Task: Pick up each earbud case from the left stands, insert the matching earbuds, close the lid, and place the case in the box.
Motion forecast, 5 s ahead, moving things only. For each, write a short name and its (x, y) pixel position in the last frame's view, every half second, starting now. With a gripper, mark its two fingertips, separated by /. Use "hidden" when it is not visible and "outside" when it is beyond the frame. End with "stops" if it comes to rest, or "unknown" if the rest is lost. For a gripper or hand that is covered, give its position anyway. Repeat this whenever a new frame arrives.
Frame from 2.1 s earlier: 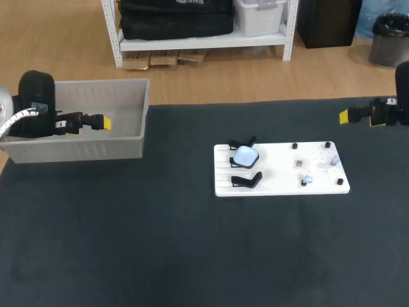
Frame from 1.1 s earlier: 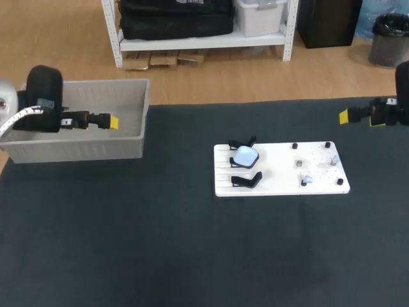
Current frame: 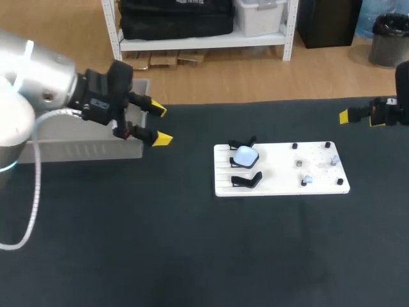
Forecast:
robot's left gripper: (163, 113)/(168, 139) (195, 125)/(194, 151) (213, 140)/(212, 163) (223, 148)/(222, 163) (230, 151)/(230, 163) (236, 153)/(236, 162) (237, 152)/(237, 163) (240, 153)/(240, 163) (242, 154)/(242, 163) (244, 156)/(245, 164) (245, 157)/(246, 163)

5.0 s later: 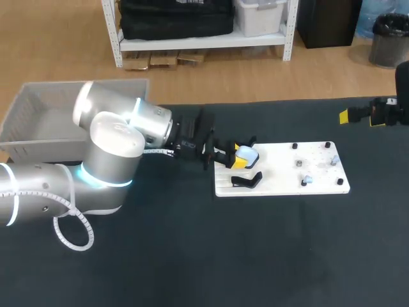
light blue earbud case: (246, 156) (246, 146) (247, 134) (247, 130) (247, 130) (248, 136) (254, 134) stops
robot's left gripper: (245, 157)/(246, 163) (245, 145)/(245, 152) (249, 129)/(249, 137) (248, 129)/(248, 137) (249, 129)/(248, 137) (251, 134)/(251, 142) (258, 132)/(257, 140) stops
robot's right gripper: (342, 121)/(370, 124) (342, 121)/(370, 124) (342, 121)/(370, 124) (342, 121)/(370, 124) (342, 121)/(370, 124) (330, 134)/(357, 133) (311, 149)/(337, 144) (294, 151)/(322, 147) (271, 148)/(300, 142) (260, 145)/(289, 140) (258, 142)/(288, 138)

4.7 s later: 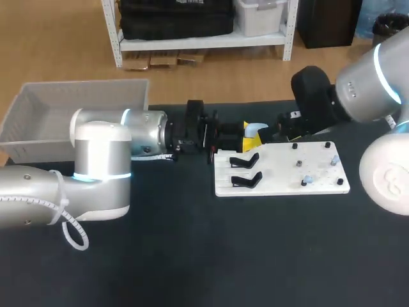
robot's right gripper: (259, 144)/(288, 138) (258, 142)/(287, 137) (258, 140)/(288, 136) (258, 134)/(288, 130) (264, 126)/(294, 121) (309, 137)/(341, 127) (318, 155)/(351, 143) (330, 161)/(349, 155) (331, 163)/(346, 158) (332, 164)/(343, 160) (334, 164)/(341, 162)

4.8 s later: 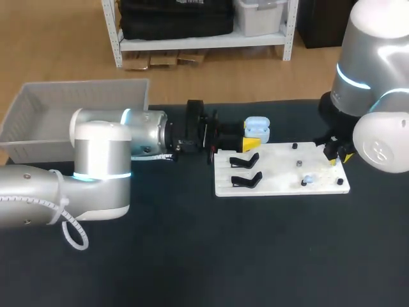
light blue earbud: (336, 159) (336, 158) (335, 154) (328, 142) (311, 136) (302, 134) (284, 130) (272, 127) (262, 122) stops
robot's right gripper: (333, 164)/(342, 161) (334, 164)/(340, 162) (332, 156)/(339, 154) (328, 146)/(336, 144) (307, 140)/(315, 138) (300, 137)/(308, 136) (280, 134)/(288, 135) (274, 131)/(282, 133) (262, 124)/(269, 126) stops

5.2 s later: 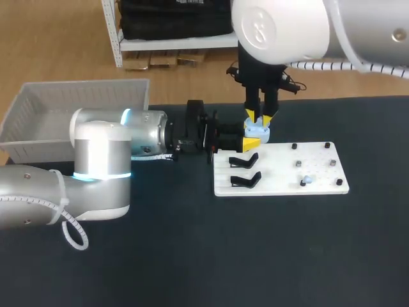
light blue earbud: (259, 122) (259, 123) (260, 125) (261, 127) stops
robot's right gripper: (259, 124)/(266, 127) (259, 126)/(266, 128) (261, 127)/(267, 129) (260, 129)/(267, 131) (254, 125)/(270, 131) (273, 117)/(292, 122) (308, 144)/(330, 152) (307, 171)/(327, 180) (306, 180)/(325, 187) (304, 180)/(321, 185) (306, 180)/(320, 186)

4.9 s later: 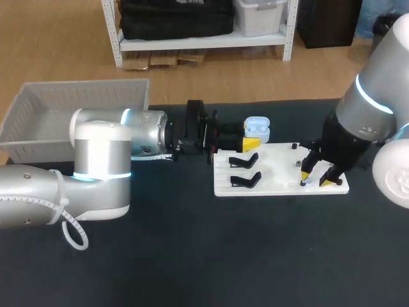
light blue earbud: (307, 180) (307, 180) (307, 180) (307, 180) (307, 180) (307, 178) (313, 167) (311, 152) (306, 142) (287, 136) (262, 127)
robot's right gripper: (306, 180)/(320, 185) (304, 181)/(317, 185) (304, 182)/(315, 185) (304, 182)/(314, 186) (305, 182)/(312, 185) (305, 180)/(312, 183) (311, 171)/(318, 173) (307, 149)/(315, 150) (305, 146)/(313, 147) (283, 144)/(291, 142) (258, 130)/(265, 128)

